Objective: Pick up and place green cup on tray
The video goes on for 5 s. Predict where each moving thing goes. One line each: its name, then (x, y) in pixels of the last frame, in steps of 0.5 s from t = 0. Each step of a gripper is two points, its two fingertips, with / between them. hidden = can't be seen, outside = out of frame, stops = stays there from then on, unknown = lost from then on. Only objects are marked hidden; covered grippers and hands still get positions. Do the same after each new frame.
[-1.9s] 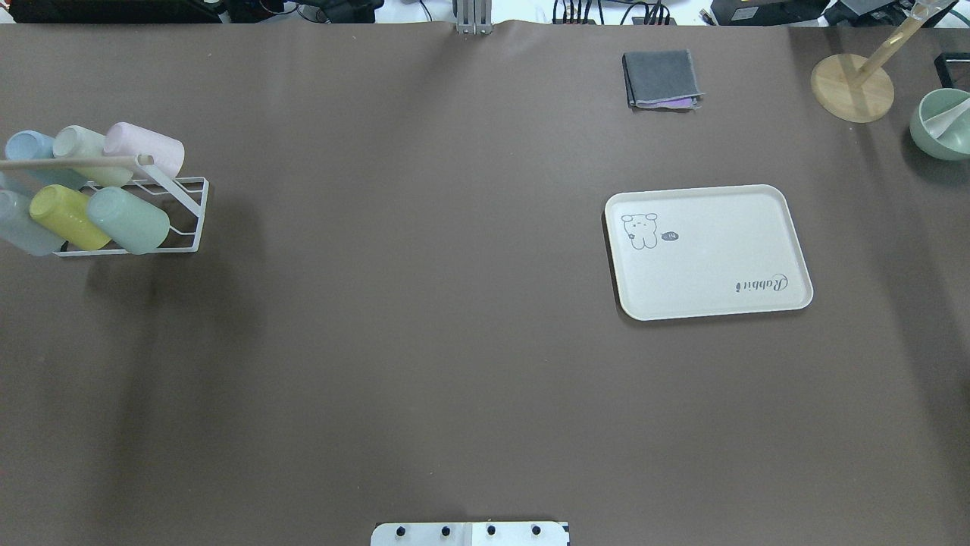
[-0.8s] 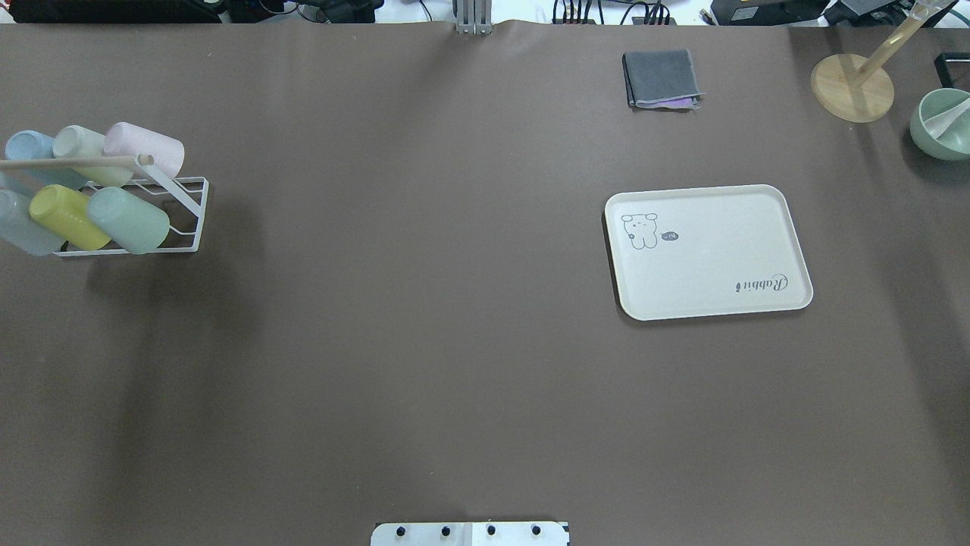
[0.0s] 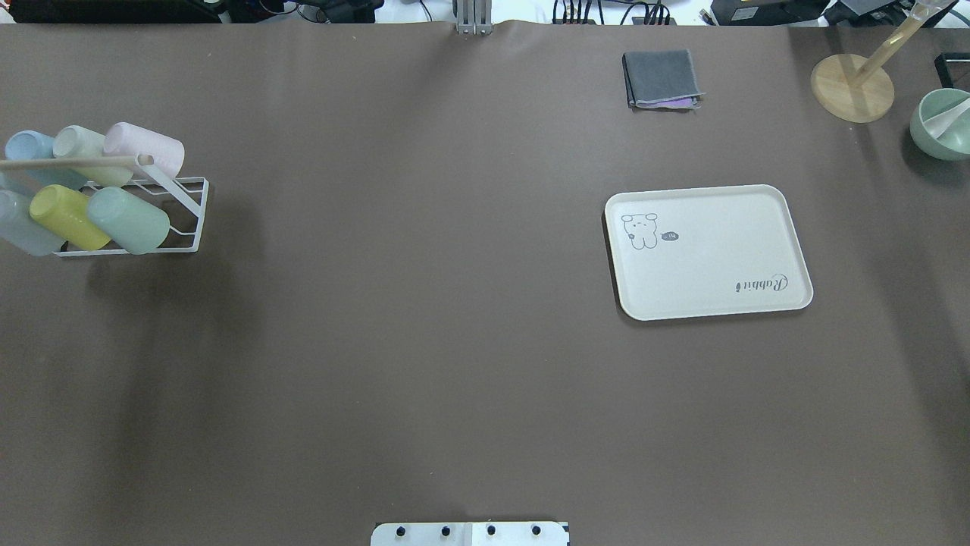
robot's left gripper: outside outside outside outside (54, 206)/(103, 261) (125, 256)/(155, 323) (181, 270)/(179, 335) (190, 277)/(155, 327) (156, 268)/(103, 304) (153, 262)/(94, 289) (157, 264)/(97, 288)
robot's right gripper: outside outside (942, 236)/outside (819, 239)/(870, 239) (781, 236)/(827, 233) (786, 239)/(824, 235) (800, 234)/(834, 231) (797, 227)/(829, 224) (785, 221)/(816, 218) (785, 230)/(811, 228) (785, 232)/(804, 231)

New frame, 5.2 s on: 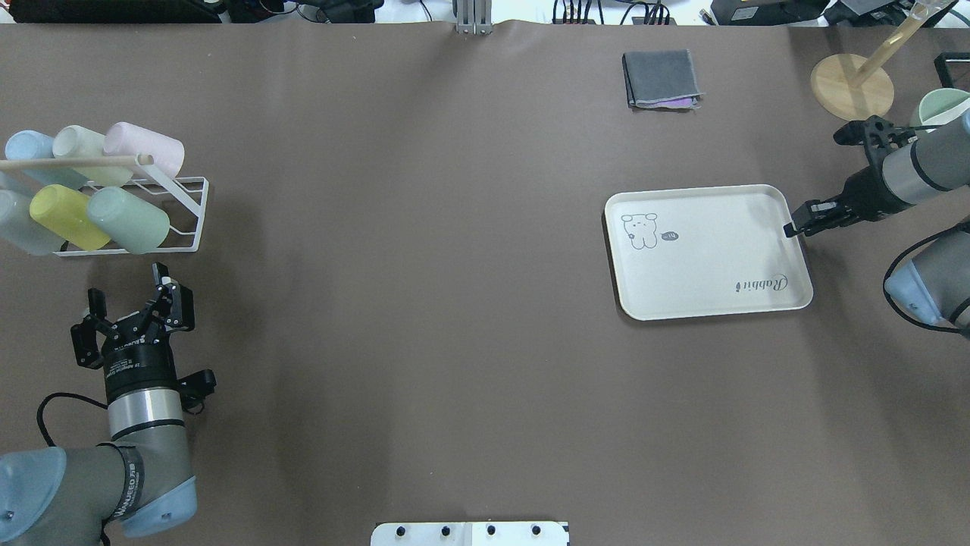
green cup: (129, 220) (129, 220) (129, 220) (129, 220) (126, 220) (123, 219) (120, 218) (118, 217) (123, 215) (125, 205) (121, 194)
white rectangular tray: (708, 252) (708, 252) (708, 252) (709, 262) (709, 262) (646, 241) (551, 237) (435, 262) (445, 279) (458, 287) (461, 288)
robot's left gripper: (158, 263)/(98, 286) (159, 241)/(101, 265) (165, 232)/(106, 254) (162, 219)/(103, 242) (150, 206)/(92, 230) (149, 200)/(93, 224) (144, 194)/(88, 219) (140, 193)/(99, 211) (144, 191)/(104, 210) (150, 183)/(108, 201) (138, 173)/(93, 192)
robot's right gripper: (785, 233)/(802, 232) (779, 234)/(795, 232) (780, 235)/(792, 234) (785, 235)/(788, 235) (781, 234)/(783, 234) (733, 213)/(736, 213) (607, 230)/(609, 231) (536, 254)/(538, 254) (538, 264)/(540, 264) (550, 268)/(553, 268) (553, 261)/(583, 262)

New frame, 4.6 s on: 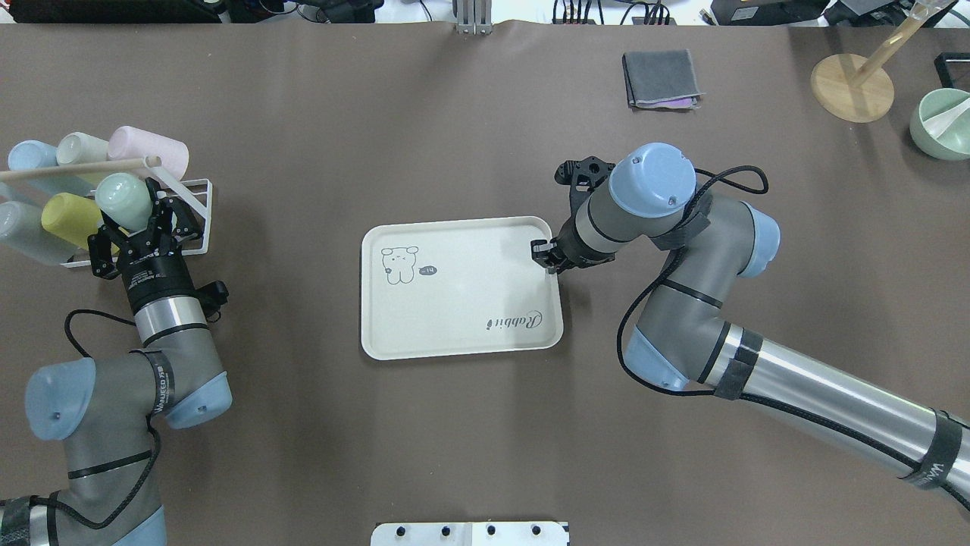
green cup: (126, 203) (120, 192) (115, 181) (113, 168) (123, 144) (138, 135) (209, 145) (316, 132) (380, 136) (433, 176) (466, 207)
robot's left gripper: (150, 180)/(107, 199) (132, 172)/(88, 191) (121, 165)/(75, 186) (148, 146)/(110, 171) (128, 81)/(102, 119) (142, 115)/(145, 164) (236, 120)/(246, 167) (311, 121)/(331, 164) (370, 135)/(395, 171) (431, 174)/(455, 205) (465, 207)/(490, 236)
robot's right gripper: (552, 268)/(555, 268) (557, 257)/(592, 259) (620, 219)/(671, 224) (760, 207)/(813, 195) (945, 261)/outside outside outside outside outside stops

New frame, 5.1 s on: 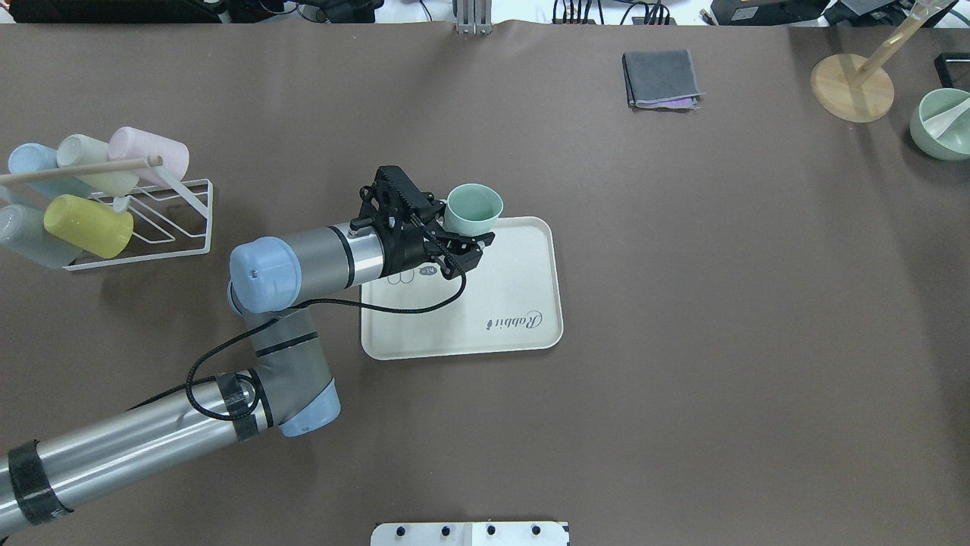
green cup: (471, 212) (468, 227) (465, 241) (459, 246) (444, 259) (435, 267) stops
robot's left gripper: (467, 212)/(492, 241) (465, 228)/(488, 257) (461, 237)/(485, 266) (458, 241)/(481, 269) (436, 242)/(466, 281) (425, 243)/(455, 284) (415, 216)/(447, 261) (385, 157)/(421, 202) (354, 110)/(396, 147) (225, 88)/(273, 106) (15, 118)/(68, 116)

